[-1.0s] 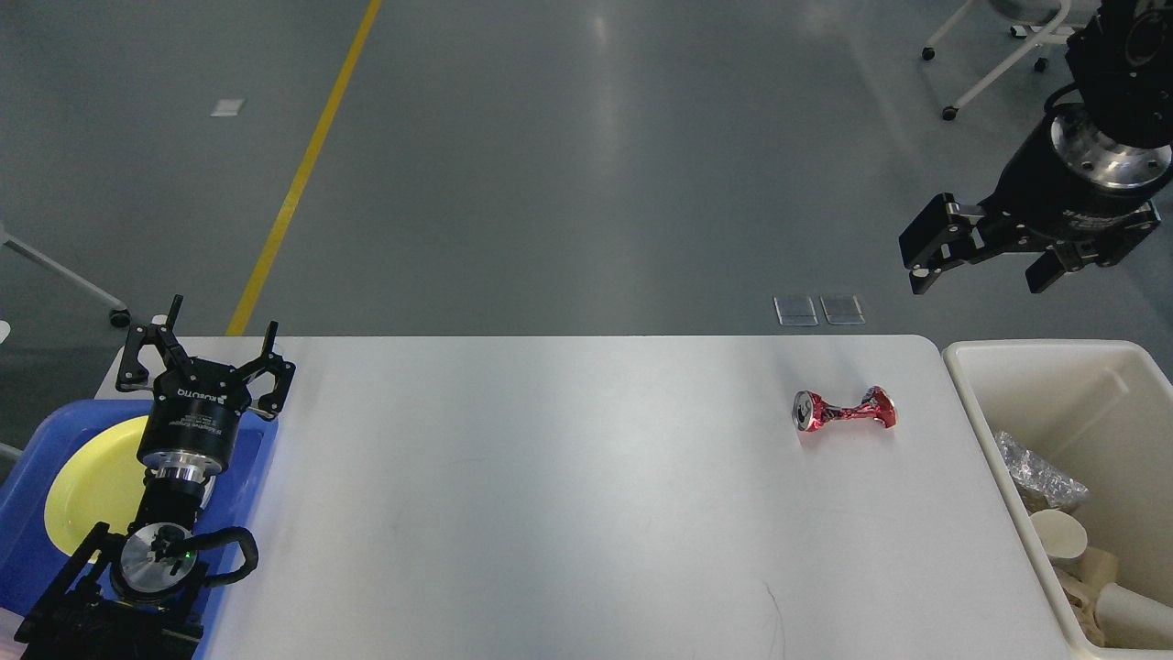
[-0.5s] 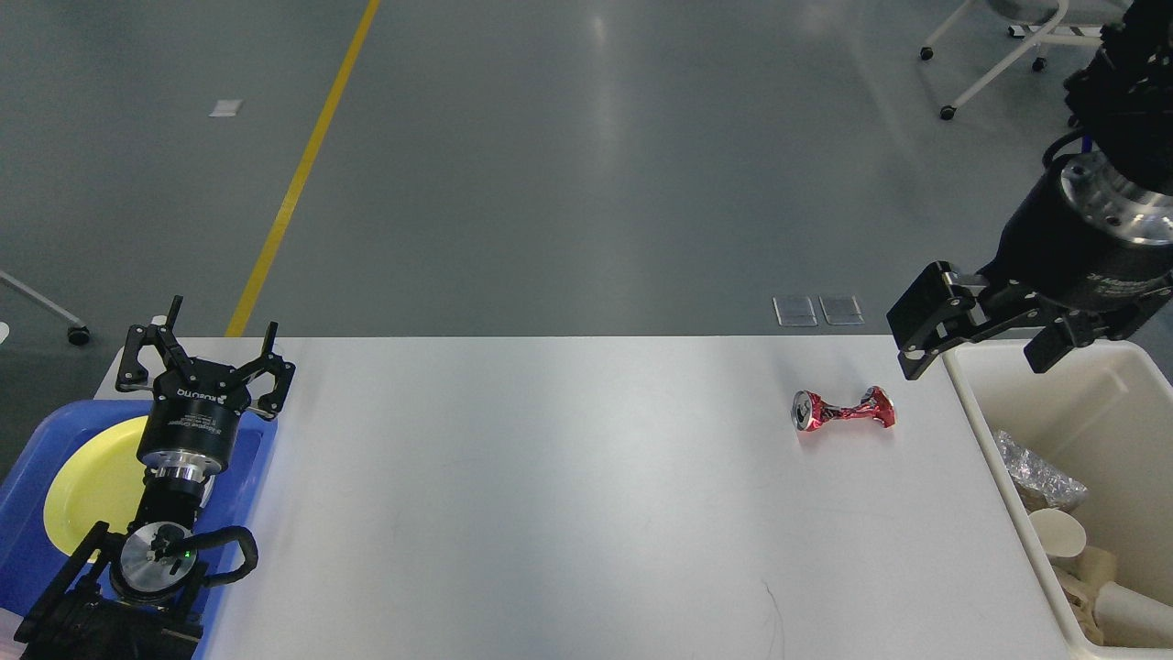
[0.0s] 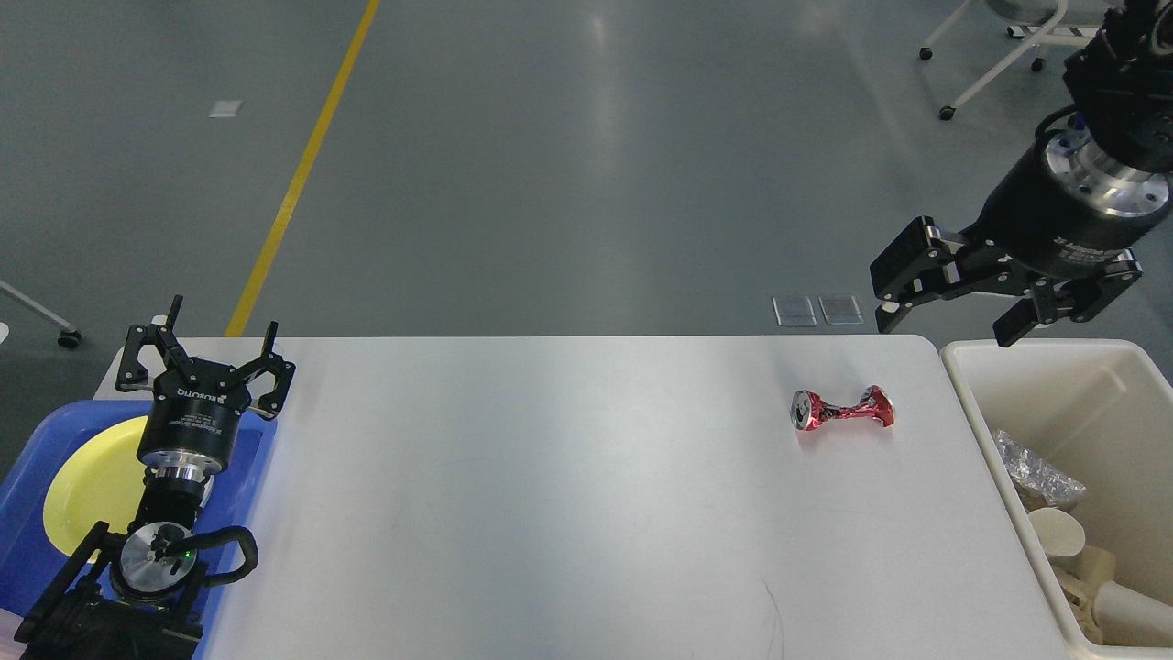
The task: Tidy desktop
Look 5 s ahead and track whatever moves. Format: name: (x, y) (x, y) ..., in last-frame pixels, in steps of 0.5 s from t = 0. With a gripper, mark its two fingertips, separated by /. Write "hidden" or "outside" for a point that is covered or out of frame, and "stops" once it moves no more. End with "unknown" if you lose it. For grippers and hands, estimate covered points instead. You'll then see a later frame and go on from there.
white wheeled chair: (13, 315) (17, 309) (27, 281) (58, 245) (92, 235) (128, 232) (137, 231) (140, 231) (125, 232) (93, 239) (62, 245)
robot's right gripper: (880, 315)/(987, 329) (879, 277)/(929, 346) (848, 348)/(868, 414) (848, 372)/(865, 436) (823, 376)/(838, 439) (819, 373)/(833, 433) (813, 370)/(824, 426) (808, 376)/(819, 427) (811, 387)/(822, 433) (813, 394)/(821, 427) (819, 409)/(819, 409)

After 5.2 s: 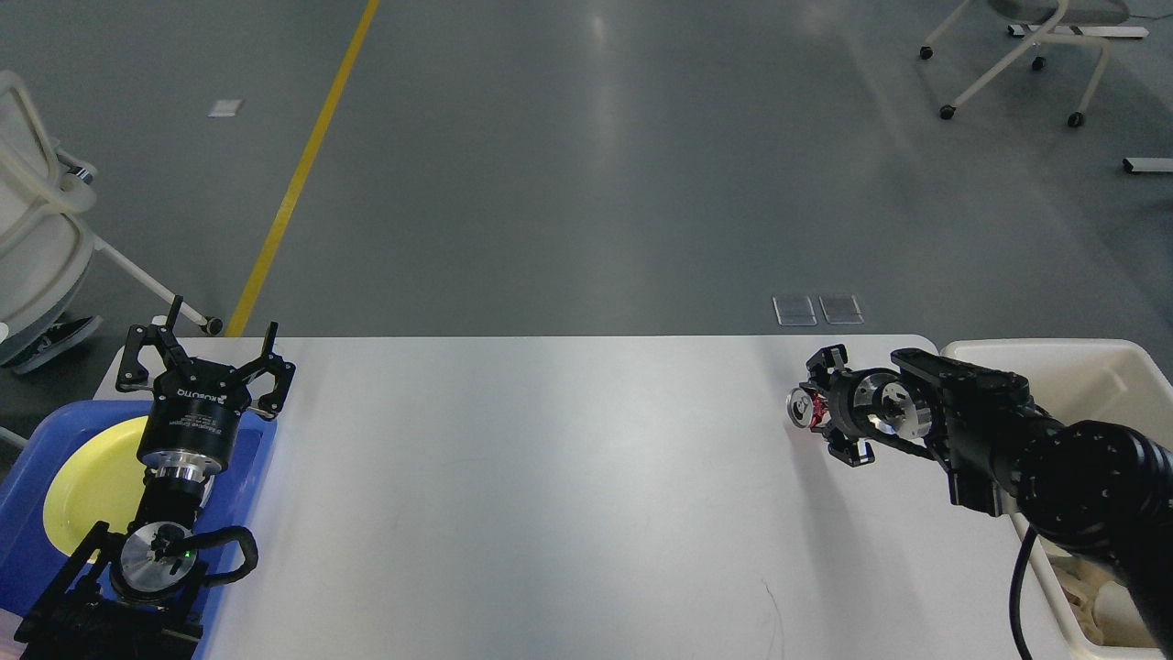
crushed red can: (832, 401) (852, 363) (894, 325) (920, 344) (1003, 383) (1098, 438) (1138, 477) (1120, 490) (1111, 497) hidden hidden
white wheeled chair: (51, 247) (51, 247) (62, 253) (66, 257) (66, 257) (66, 257) (64, 257) (51, 257) (39, 264) (27, 280) (27, 291)
robot's right gripper: (813, 401)/(813, 401) (839, 375)/(839, 375) (899, 346)/(899, 346) (924, 374)/(924, 374) (1049, 343)/(1049, 343) (1155, 413)/(1155, 413) (1123, 523)/(1123, 523) (1092, 507)/(1168, 560) (1096, 488)/(1171, 542) (1110, 357)/(1165, 419) (1079, 216)/(1066, 292)

